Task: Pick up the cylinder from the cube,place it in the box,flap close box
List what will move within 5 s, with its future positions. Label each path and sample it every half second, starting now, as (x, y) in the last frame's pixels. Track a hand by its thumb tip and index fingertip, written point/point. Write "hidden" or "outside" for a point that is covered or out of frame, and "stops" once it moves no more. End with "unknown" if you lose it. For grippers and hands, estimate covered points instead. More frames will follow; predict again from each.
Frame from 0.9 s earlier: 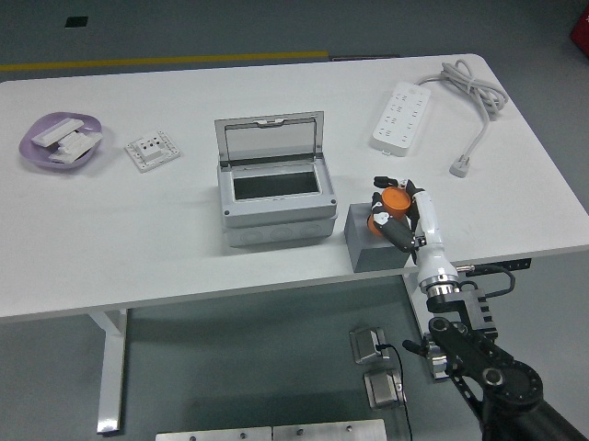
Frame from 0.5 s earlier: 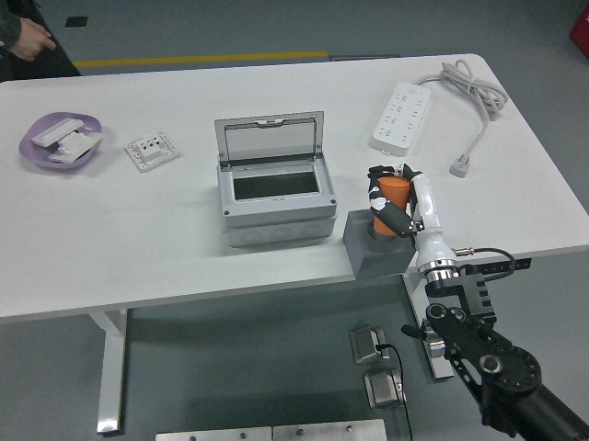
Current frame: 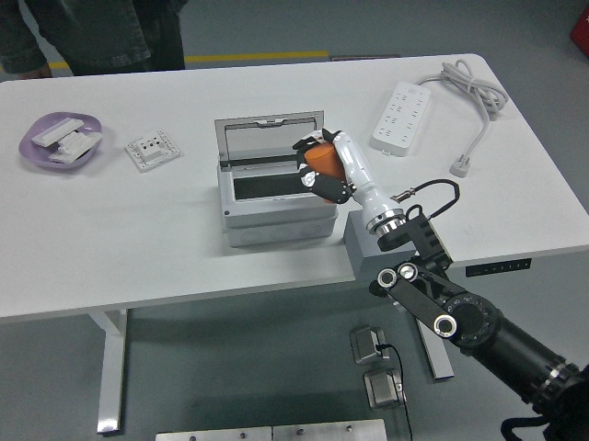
orange cylinder: (328, 171) (268, 147) (272, 155) (286, 175) (291, 184) (292, 186) hidden hidden hidden hidden hidden
transparent hinged box lid: (270, 138) (270, 138) (270, 138) (270, 138) (270, 138) (270, 138) (270, 138) (270, 139) (271, 146) (274, 167) (275, 177)
white and black robot hand: (303, 169)/(298, 152) (259, 173)/(238, 141) (268, 183)/(240, 146) (269, 192)/(242, 141) (241, 184)/(222, 114) (229, 151)/(221, 70) (256, 137)/(256, 62) (261, 151)/(259, 82) (259, 180)/(244, 111) (257, 211)/(239, 144) (275, 212)/(267, 144)
human hand on the left: outside (118, 72)/(108, 76) (168, 44)/(164, 51) (187, 37)/(186, 46) (185, 39)/(183, 49) (194, 27)/(193, 36) (191, 32)/(190, 41) (188, 36)/(187, 46) (188, 36)/(188, 45) (190, 34)/(189, 42) (152, 27)/(152, 36)
human hand on the right: (49, 81)/(39, 90) (257, 78)/(264, 91) (267, 108)/(274, 122) (271, 116)/(279, 134) (279, 108)/(286, 127) (280, 165)/(274, 182) (315, 149)/(315, 155) (296, 129)/(302, 144) (269, 122)/(276, 142) (268, 125)/(276, 145) (229, 103)/(226, 117)

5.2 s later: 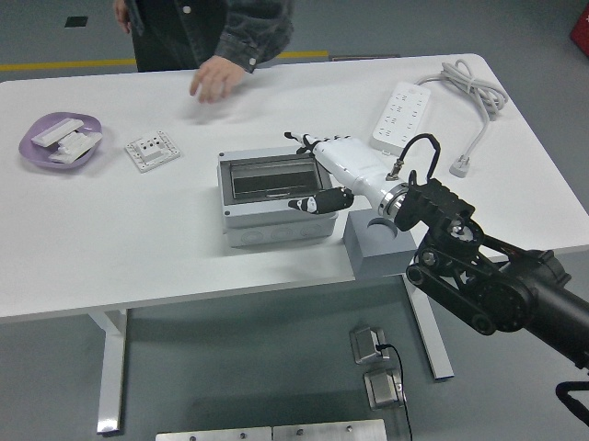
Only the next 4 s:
white and black robot hand: (289, 204)/(285, 134) (345, 153)/(367, 78) (452, 120)/(495, 70) (496, 100)/(530, 64) (527, 82)/(557, 51) (564, 69)/(587, 43) (576, 68)/(587, 41) (581, 70)/(587, 43) (579, 76)/(587, 50)

